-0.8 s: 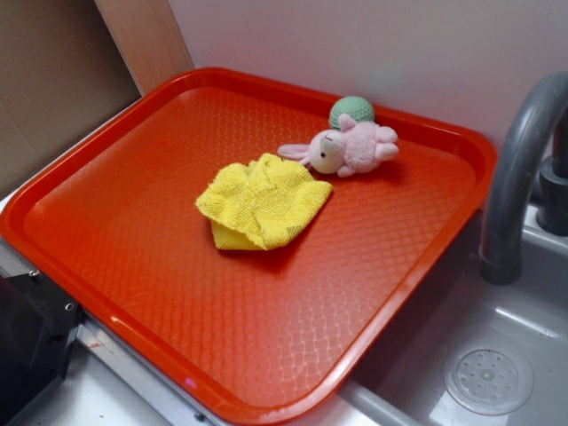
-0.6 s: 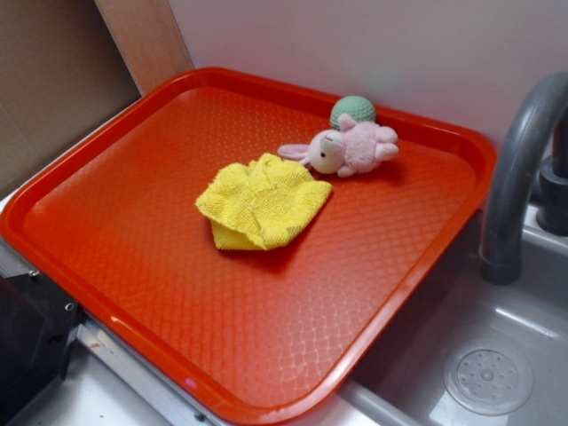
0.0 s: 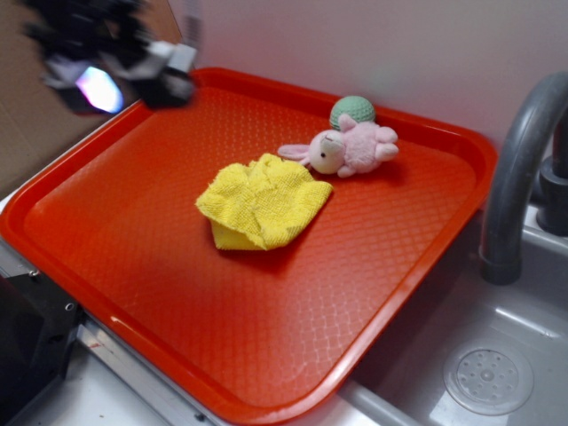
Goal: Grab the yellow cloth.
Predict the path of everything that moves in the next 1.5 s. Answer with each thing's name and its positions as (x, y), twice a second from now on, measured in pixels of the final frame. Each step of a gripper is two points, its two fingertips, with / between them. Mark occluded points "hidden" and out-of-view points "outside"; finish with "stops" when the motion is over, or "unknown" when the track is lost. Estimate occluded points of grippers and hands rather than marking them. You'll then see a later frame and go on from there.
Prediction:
yellow cloth: (263, 202) (259, 200) (241, 189) (226, 180)
robot's right gripper: (117, 112)/(174, 110) (228, 183)/(284, 197) (246, 200)/(281, 212) (191, 145)/(206, 149)

